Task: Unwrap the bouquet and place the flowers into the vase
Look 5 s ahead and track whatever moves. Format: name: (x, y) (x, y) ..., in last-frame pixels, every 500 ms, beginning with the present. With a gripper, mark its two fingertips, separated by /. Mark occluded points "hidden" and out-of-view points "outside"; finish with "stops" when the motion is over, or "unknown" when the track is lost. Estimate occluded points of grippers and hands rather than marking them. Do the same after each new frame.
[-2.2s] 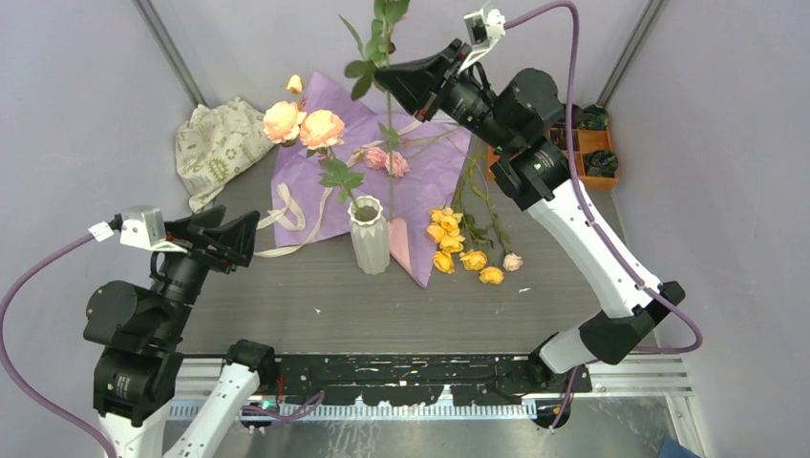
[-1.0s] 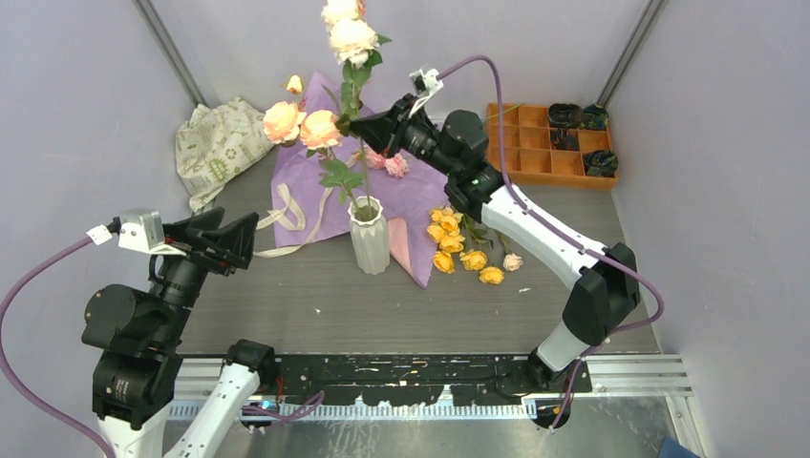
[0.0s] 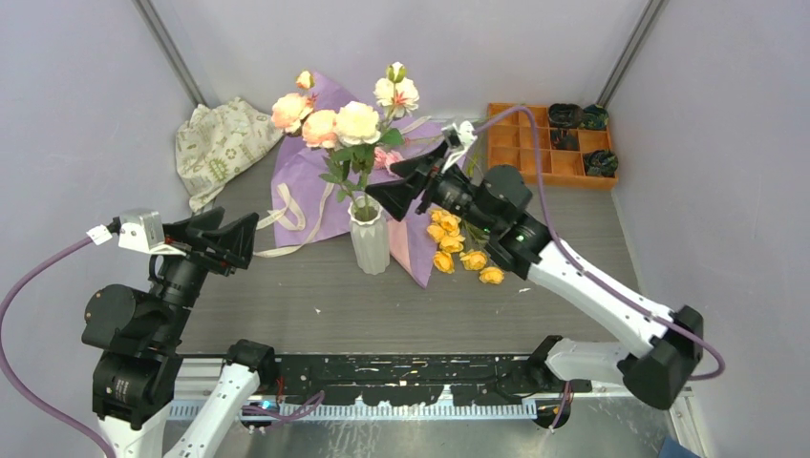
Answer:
pink rose stem: (405, 149) (405, 149) (405, 149) (405, 150) (407, 152) (418, 151) (441, 141) (458, 222) (449, 259) (448, 256) (446, 246)
small pale pink rose: (499, 229) (499, 229) (499, 229) (499, 229) (499, 229) (499, 229) (499, 229) (500, 233) (504, 240) (503, 243) (499, 252)
robot's right gripper: (368, 185)/(391, 165) (420, 183)/(457, 168) (433, 160)/(461, 161) (413, 137)/(435, 146) (419, 150)/(423, 152) (427, 154)/(428, 154) (444, 128)/(445, 128) (454, 212)/(472, 222) (457, 227)/(476, 227) (454, 261)/(476, 255) (457, 249)/(476, 241)

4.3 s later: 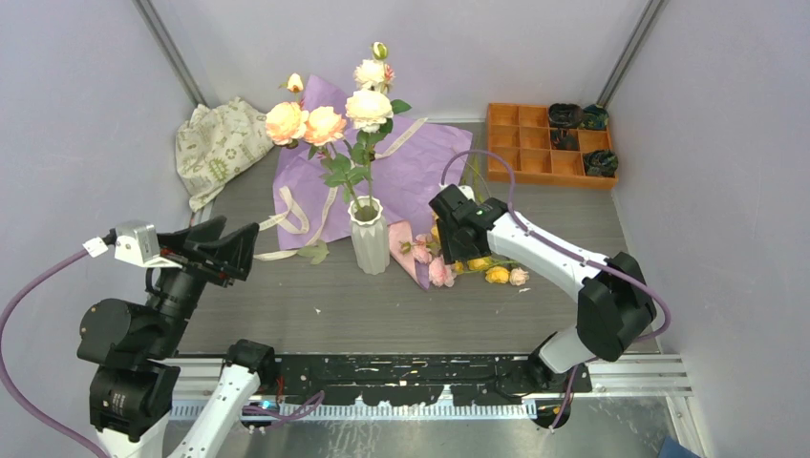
pink rose stem: (449, 259) (446, 250) (444, 240) (446, 188) (449, 125) (451, 79) (444, 66) (463, 74) (492, 87) (467, 81) (444, 69)
small pale pink rose: (504, 240) (500, 249) (497, 258) (499, 259) stops
robot's right gripper: (455, 259)/(476, 255) (458, 254)/(478, 247) (455, 245)/(467, 240) (460, 231)/(464, 230) (467, 164)/(471, 163) (464, 39)/(467, 39) (447, 24)/(450, 25) (444, 60)/(446, 60) (523, 59)/(524, 59) (439, 75)/(441, 75) (448, 56)/(451, 56)

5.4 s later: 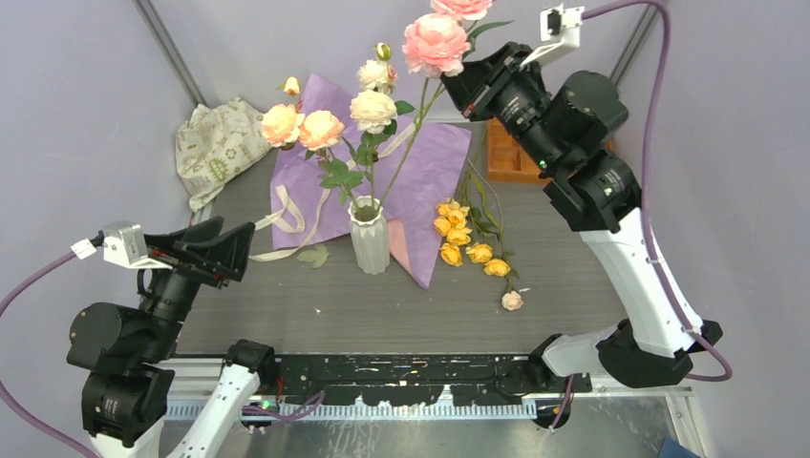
pink rose stem: (428, 76) (403, 117) (395, 131) (405, 133) stops
yellow rose stem: (467, 228) (467, 228) (467, 228) (467, 228) (467, 228) (452, 236) (437, 244) (422, 253) stops
robot's right gripper: (439, 65)/(442, 65) (402, 133)/(406, 133) (388, 163)/(409, 158) (467, 184)/(493, 183) (468, 224)/(494, 223) (442, 246)/(459, 245) (444, 242)/(444, 242) (396, 248)/(414, 248) (435, 225)/(455, 224) (424, 210)/(443, 210) (428, 219)/(429, 219)

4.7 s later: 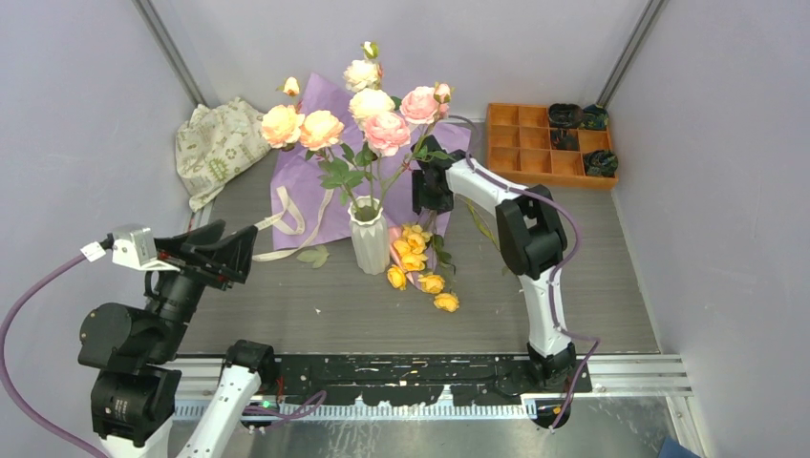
yellow rose stem: (423, 252) (427, 243) (442, 241) (470, 251) (463, 258) (457, 261) (448, 237) (439, 213) (432, 191) (437, 183) (440, 176)
robot's left gripper: (224, 219)/(253, 223) (221, 220)/(250, 224) (221, 220)/(251, 223) (224, 222)/(253, 226) (223, 222)/(253, 227) (223, 222)/(253, 227) (225, 222)/(254, 227) (225, 222)/(254, 227) (225, 221)/(255, 226) (230, 217)/(259, 221) (245, 207)/(274, 209)
robot's right gripper: (421, 213)/(439, 213) (427, 220)/(428, 220) (463, 186)/(464, 186) (505, 223)/(509, 228) (479, 205)/(500, 213) (466, 256)/(489, 248) (455, 260)/(475, 248) (459, 236)/(459, 236) (449, 180)/(457, 180) (461, 182)/(484, 175) (473, 176)/(492, 167)

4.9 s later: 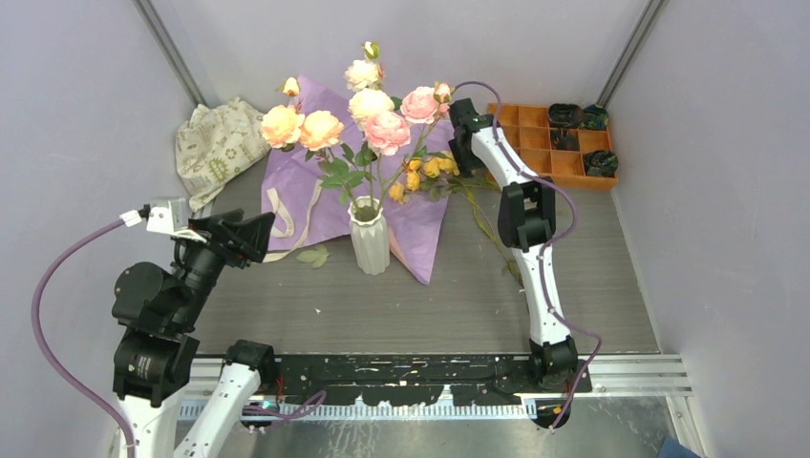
yellow rose stem: (440, 176) (440, 176) (440, 176) (439, 174) (445, 161) (470, 120) (482, 80) (430, 62) (356, 59) (328, 61) (316, 90)
small pale pink rose: (505, 261) (505, 261) (505, 261) (504, 261) (495, 264) (469, 274) (456, 280) stops
robot's left gripper: (243, 208)/(271, 210) (248, 205)/(276, 206) (249, 204)/(277, 205) (250, 203)/(278, 203) (247, 205)/(275, 206) (239, 209)/(267, 211) (234, 213)/(262, 215) (234, 213)/(261, 215) (227, 216)/(256, 220) (221, 219)/(251, 222) (218, 221)/(249, 224)
robot's right gripper: (472, 175)/(492, 166) (475, 178)/(495, 169) (466, 161)/(487, 152) (459, 173)/(478, 164) (466, 179)/(466, 179) (493, 133)/(494, 133) (524, 99)/(525, 99) (491, 62)/(491, 61) (379, 76)/(379, 76) (359, 59)/(360, 59) (349, 93)/(350, 92)

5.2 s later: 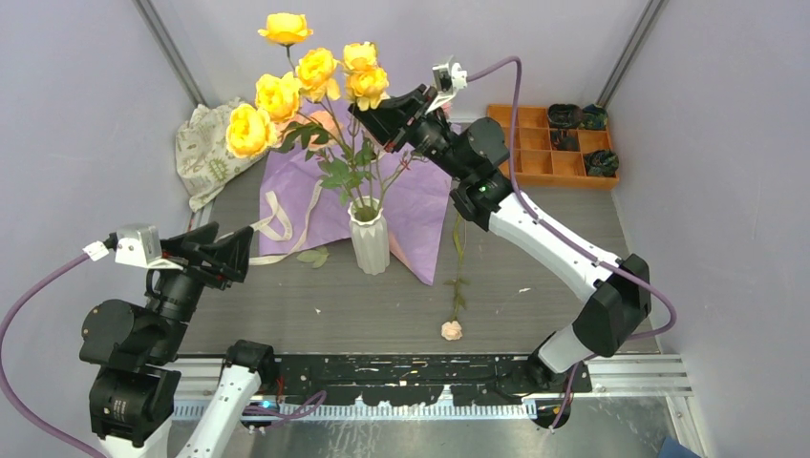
yellow rose stem: (314, 105) (349, 145) (344, 165) (355, 196) (361, 215) stops
small pale pink rose: (456, 280) (456, 280) (456, 280) (456, 280) (456, 280) (456, 280) (456, 280) (452, 277) (466, 262) (480, 245) (453, 213)
robot's right gripper: (351, 105)/(352, 105) (363, 134)/(373, 123) (363, 154)/(378, 142) (371, 188)/(389, 177) (395, 215)/(413, 206) (441, 246)/(457, 244) (454, 296)/(468, 295) (447, 297)/(460, 297) (448, 290)/(448, 290) (490, 246)/(490, 246) (437, 216)/(437, 216)

